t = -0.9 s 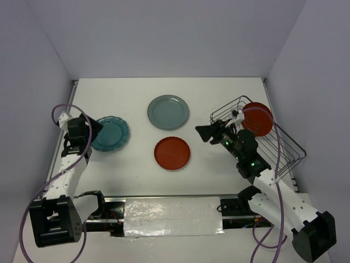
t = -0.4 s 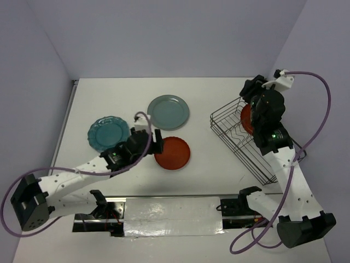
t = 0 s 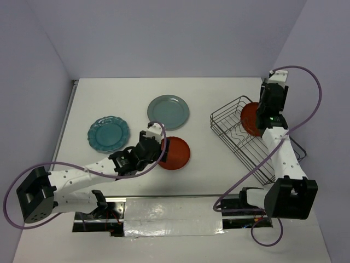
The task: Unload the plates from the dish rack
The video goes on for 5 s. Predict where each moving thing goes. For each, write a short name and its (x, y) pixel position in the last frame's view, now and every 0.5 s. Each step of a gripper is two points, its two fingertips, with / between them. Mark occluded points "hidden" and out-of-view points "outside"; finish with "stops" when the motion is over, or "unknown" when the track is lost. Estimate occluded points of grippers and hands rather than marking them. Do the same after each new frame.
red scalloped plate: (257, 119) (257, 119) (257, 119) (257, 119) (257, 119) (256, 115) (257, 87) (209, 95) (168, 129) (167, 148) (168, 150)
robot's left gripper: (153, 143)/(168, 148) (137, 139)/(153, 141) (136, 140)/(152, 143) (135, 139)/(151, 141) (134, 139)/(150, 141) (134, 139)/(150, 141) (133, 140)/(149, 141) (129, 139)/(145, 139) (123, 140)/(139, 139) stops
robot's right gripper: (271, 97)/(281, 98) (269, 104)/(277, 105) (266, 108)/(272, 108) (269, 110)/(275, 110) (270, 112)/(273, 112) (271, 112)/(271, 112) (275, 86)/(275, 86) (227, 91)/(227, 91) (184, 132)/(184, 132) (185, 148)/(185, 148) (186, 150)/(186, 150)

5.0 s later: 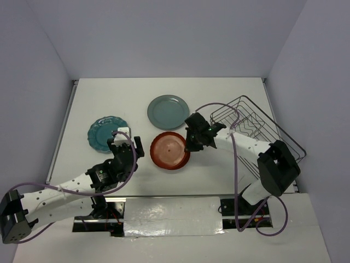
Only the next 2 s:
robot's left gripper: (123, 141)/(139, 140) (122, 140)/(138, 139) (122, 140)/(139, 139) (122, 140)/(139, 139) (132, 139)/(151, 141)
robot's right gripper: (186, 150)/(186, 150) (187, 150)/(187, 150) (186, 150)/(190, 150) (188, 149)/(196, 149) (195, 132)/(212, 131)

